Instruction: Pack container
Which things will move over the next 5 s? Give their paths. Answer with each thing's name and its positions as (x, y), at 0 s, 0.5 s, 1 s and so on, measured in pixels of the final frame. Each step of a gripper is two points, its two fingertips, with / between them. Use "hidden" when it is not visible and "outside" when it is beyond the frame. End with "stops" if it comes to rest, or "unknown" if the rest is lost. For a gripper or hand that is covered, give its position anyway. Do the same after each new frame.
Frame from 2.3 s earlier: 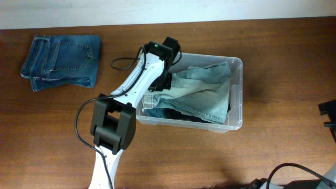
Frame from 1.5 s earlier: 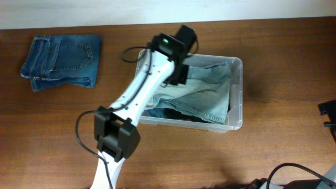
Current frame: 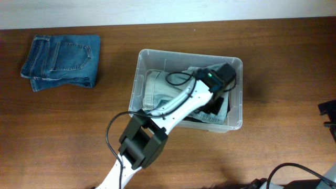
robot's left gripper: (207, 110)/(208, 110) (215, 85)/(216, 86) (215, 79)/(216, 79) (214, 85)/(215, 85) (211, 97)/(212, 97) (220, 110)/(221, 110) (207, 87)/(210, 89) (143, 68)/(158, 71) (124, 68)/(143, 73) (128, 79)/(144, 82) (133, 80)/(139, 81)

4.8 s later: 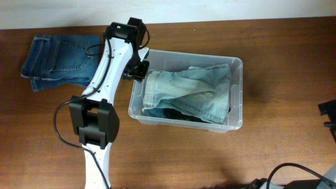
clear plastic bin: (186, 90) (186, 90) (183, 86) (180, 82) (179, 80) (178, 81) (178, 81) (174, 81) stops
light blue folded jeans: (189, 93) (189, 93) (185, 87) (181, 81) (180, 80) (180, 81) (180, 81) (176, 81) stops
robot's left gripper: (132, 80)/(140, 82) (134, 81)/(138, 81) (135, 81)/(137, 81) (127, 82)/(129, 82) (126, 80)/(128, 80) (126, 78)/(128, 78) (124, 76)/(134, 77) (115, 74)/(125, 73) (112, 67)/(122, 65) (77, 59)/(95, 56) (73, 53)/(92, 53)

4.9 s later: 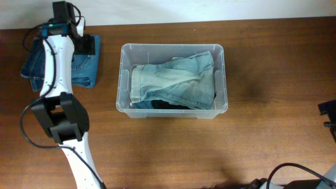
dark blue folded jeans: (62, 61) (62, 61) (62, 61) (62, 61) (60, 62) (59, 62) (61, 60) (78, 55) (87, 55) (106, 48) (116, 49)
robot's left gripper: (72, 50)/(92, 50) (76, 62)/(95, 63) (82, 61)/(101, 65) (79, 65)/(98, 69) (76, 67)/(94, 70) (83, 69)/(85, 69) (83, 62)/(85, 61) (80, 49)/(83, 48) (83, 52)/(87, 50) (99, 49)/(104, 49) (117, 51)/(121, 51)

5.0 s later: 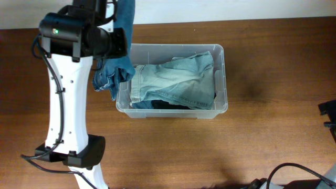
dark blue folded jeans: (116, 49) (134, 56) (149, 65) (169, 68) (168, 66) (149, 42) (74, 50) (107, 70) (115, 70) (125, 64) (148, 65)
robot's left gripper: (117, 51)/(121, 51) (138, 59)/(142, 59) (152, 63)/(157, 62) (175, 67)/(179, 67) (175, 67)/(180, 67) (137, 43)/(141, 42) (75, 53)/(80, 51) (99, 71)/(104, 70) (105, 66)/(109, 65) (126, 61)/(130, 61) (148, 63)/(152, 63)

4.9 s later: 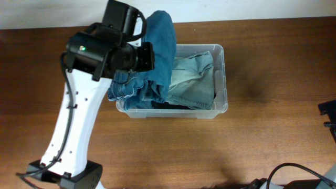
dark blue folded jeans: (146, 64) (154, 69) (153, 77) (154, 76) (155, 76) (154, 76) (154, 75) (144, 45) (121, 42) (114, 60) (95, 67)
robot's left gripper: (146, 63)/(150, 62) (152, 65)/(158, 64) (184, 68)/(198, 68) (163, 70)/(180, 69) (156, 67)/(179, 68) (157, 75)/(179, 76) (166, 77)/(168, 77) (140, 44)/(143, 44) (102, 38)/(106, 37) (107, 64)/(111, 63) (83, 65)/(87, 64)

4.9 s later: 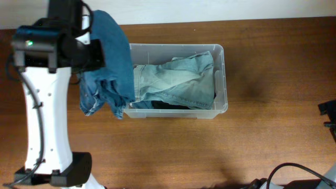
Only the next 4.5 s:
dark blue folded jeans: (106, 67) (51, 69) (79, 85) (101, 75) (107, 74) (125, 71) (147, 75) (167, 79) (171, 79) (174, 80)
robot's left gripper: (92, 65)/(96, 64) (46, 72)/(50, 71) (70, 79)/(74, 78) (97, 70)/(101, 70) (109, 68)/(112, 68) (131, 64)/(135, 64) (160, 61)/(164, 60) (181, 69)/(193, 68) (188, 75)/(205, 74) (202, 67)/(220, 69)

